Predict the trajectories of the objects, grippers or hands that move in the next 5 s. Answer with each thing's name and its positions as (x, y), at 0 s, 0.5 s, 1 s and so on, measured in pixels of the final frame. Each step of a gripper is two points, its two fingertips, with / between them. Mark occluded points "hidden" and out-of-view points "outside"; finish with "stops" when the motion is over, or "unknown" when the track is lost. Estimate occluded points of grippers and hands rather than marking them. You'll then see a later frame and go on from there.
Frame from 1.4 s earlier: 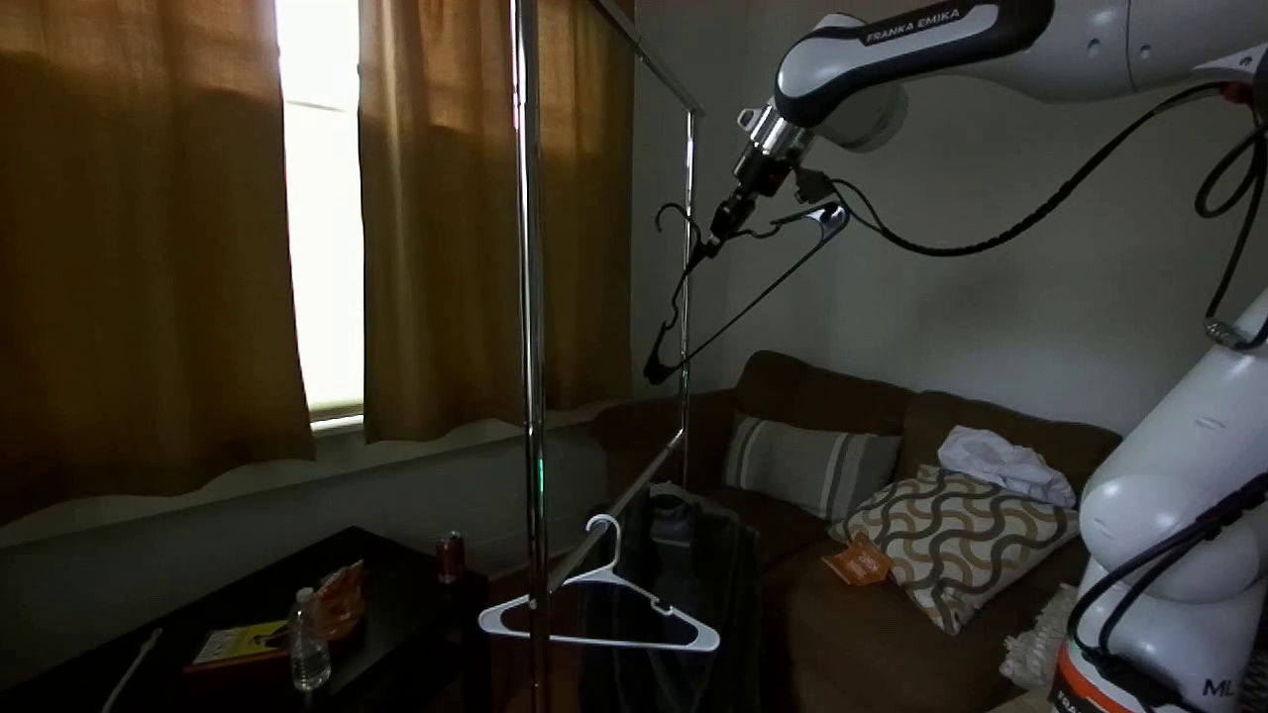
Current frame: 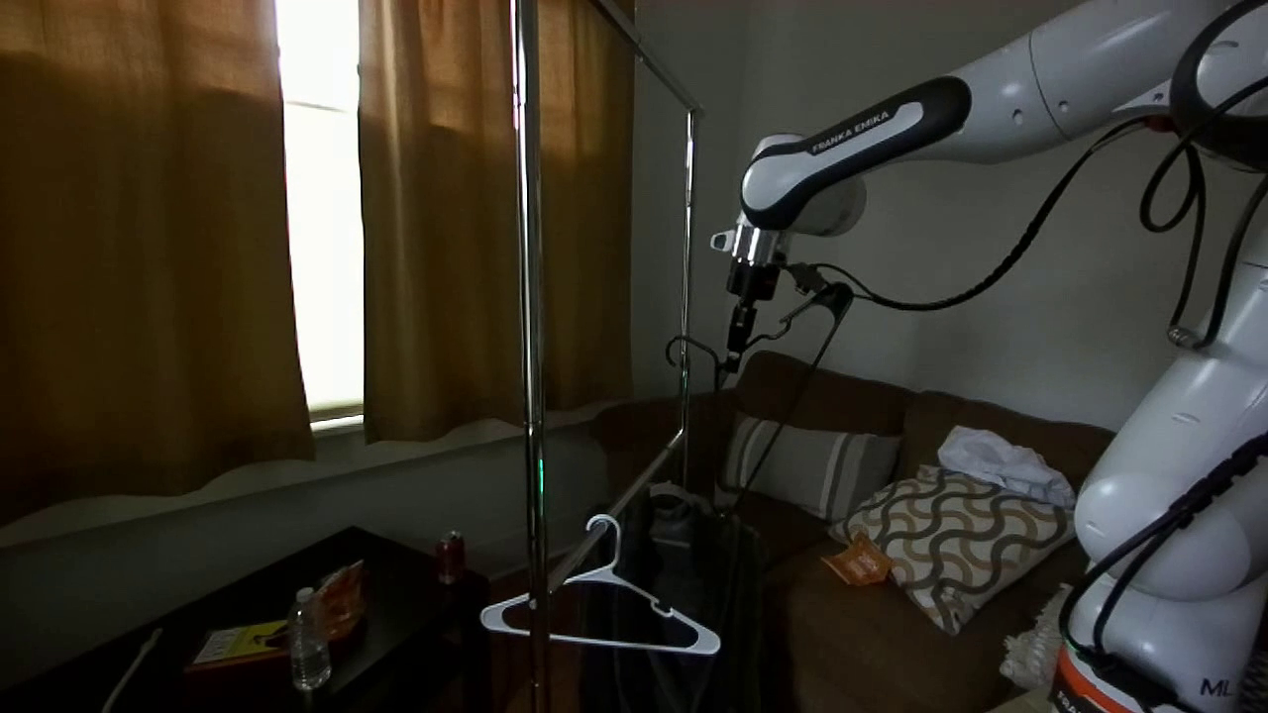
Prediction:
black clothes hanger: (755, 388) (746, 421) (737, 440) (734, 446) (718, 475) (701, 503) (691, 520) (682, 531) (672, 539) (658, 549) (622, 567)
gripper: (732, 372)/(732, 373) (720, 405)/(720, 407) (712, 417)/(712, 419) (708, 423)/(708, 425) (690, 458)/(690, 460) (677, 484)/(676, 486) (671, 494)/(670, 497) (656, 499)/(655, 501) (655, 517)/(654, 519) (659, 525)/(659, 527) (667, 524)/(665, 537)

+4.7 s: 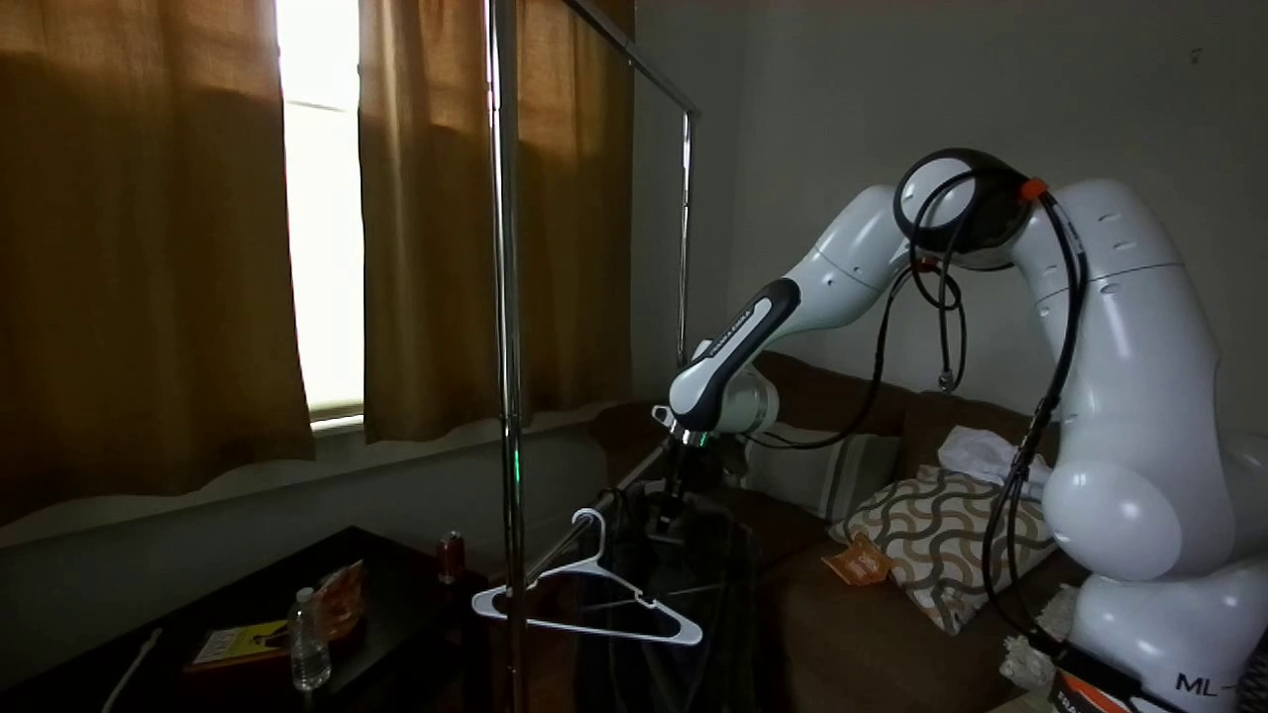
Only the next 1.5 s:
black clothes hanger: (646, 557) (601, 577) (565, 620) (559, 599)
gripper: (662, 526)/(661, 532) (671, 519)/(669, 538) (680, 505)/(679, 523) (692, 473)/(692, 488)

